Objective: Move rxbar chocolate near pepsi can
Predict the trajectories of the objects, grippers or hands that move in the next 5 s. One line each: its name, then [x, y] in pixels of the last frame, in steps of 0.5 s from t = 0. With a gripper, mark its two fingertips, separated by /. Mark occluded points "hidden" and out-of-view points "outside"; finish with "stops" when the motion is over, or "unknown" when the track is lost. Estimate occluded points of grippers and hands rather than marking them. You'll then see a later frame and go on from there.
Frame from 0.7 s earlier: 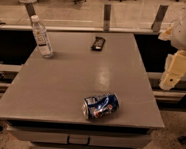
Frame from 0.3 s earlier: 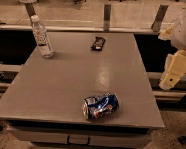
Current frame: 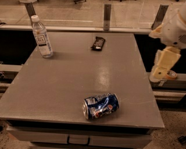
robot gripper with yellow fingers: [153, 80]/[150, 35] [129, 65]/[131, 27] [122, 60]/[125, 25] [113, 58]/[118, 27] [107, 56]/[114, 29] [101, 54]/[111, 30] [96, 52]/[106, 32] [93, 50]/[101, 36] [92, 48]/[95, 42] [94, 48]/[96, 41] [94, 51]/[96, 41]

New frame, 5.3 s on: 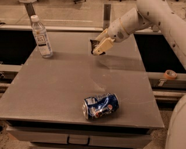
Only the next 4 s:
black rxbar chocolate bar: [98, 47] [97, 60] [95, 70] [96, 73] [98, 75] [100, 82] stops
robot gripper with yellow fingers: [95, 53]/[95, 42] [95, 66]/[93, 54] [94, 75]/[91, 64] [95, 78]/[92, 67] [97, 80]/[93, 69] [105, 85]/[99, 62] [112, 78]/[109, 51] [122, 62]/[125, 33] [136, 34]/[142, 6]

